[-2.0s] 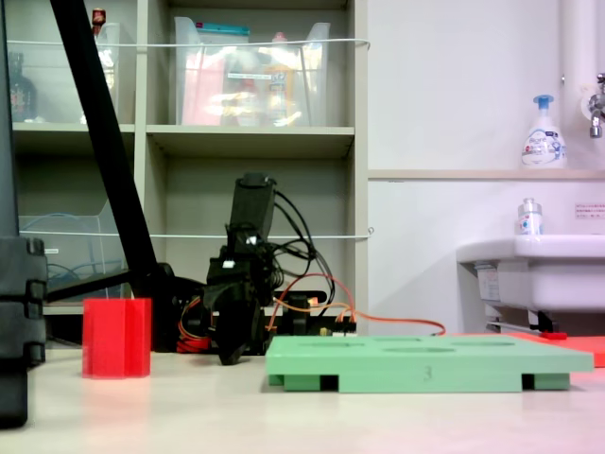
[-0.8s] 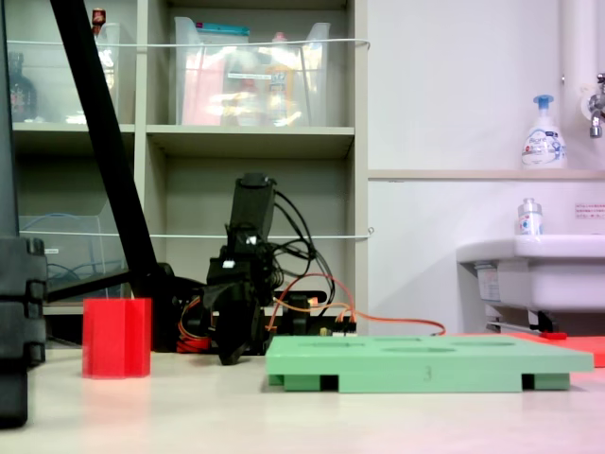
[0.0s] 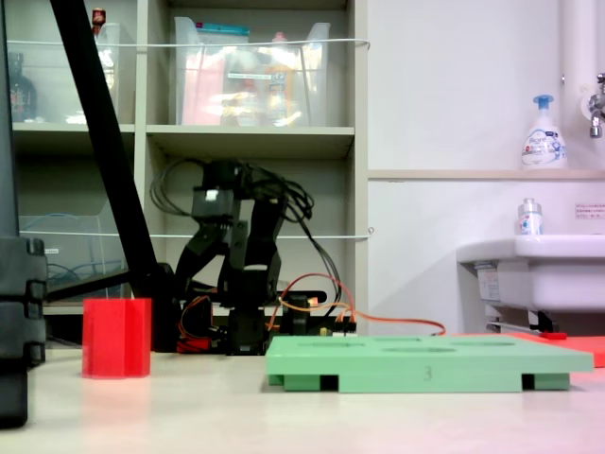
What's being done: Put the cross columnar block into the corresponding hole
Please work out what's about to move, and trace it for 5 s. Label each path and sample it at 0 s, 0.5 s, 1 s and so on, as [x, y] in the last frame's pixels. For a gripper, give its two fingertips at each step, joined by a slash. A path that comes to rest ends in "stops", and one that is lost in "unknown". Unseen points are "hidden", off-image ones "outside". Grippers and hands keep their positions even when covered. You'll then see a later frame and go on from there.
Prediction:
red cross-shaped block: [116, 338] [116, 338] [116, 338] [116, 338] [116, 338] [116, 338] [116, 338] [115, 337] [117, 334] [120, 332] [163, 279]
black robot gripper: [177, 294]/[233, 295] [181, 259]/[238, 267] [156, 237]/[238, 267] [128, 252]/[217, 284] [101, 266]/[197, 302] [73, 281]/[176, 320] [61, 309]/[162, 346] [60, 320]/[155, 350] [75, 316]/[159, 336] [83, 314]/[163, 330] [128, 268]/[209, 278]

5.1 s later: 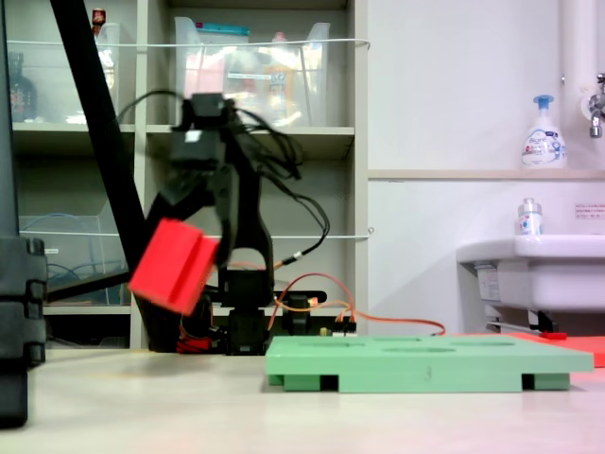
red cross-shaped block: [174, 266] [298, 258] [316, 282] [323, 295] [328, 300] [334, 303] [336, 306] [339, 308] [340, 315] [340, 316] [337, 322]
black robot gripper: [139, 257]/[220, 265] [264, 238]/[338, 253] [282, 268]/[357, 276] [289, 283]/[364, 290] [294, 287]/[370, 296] [300, 291]/[375, 300] [304, 294]/[379, 303] [307, 298]/[382, 306] [307, 300]/[383, 314] [306, 301]/[385, 316] [287, 268]/[346, 280]

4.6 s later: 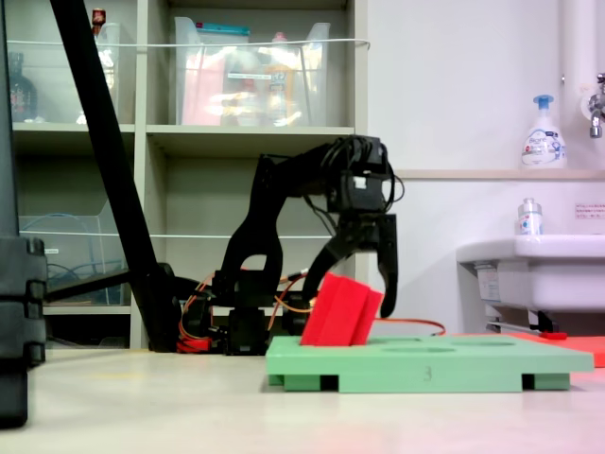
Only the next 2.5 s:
red cross-shaped block: [340, 316] [336, 323] [332, 330] [329, 336] stops
black robot gripper: [306, 301]/[386, 316] [283, 260]/[336, 271] [259, 219]/[286, 227] [240, 202]/[245, 206] [239, 279]/[244, 281] [237, 356]/[242, 357]

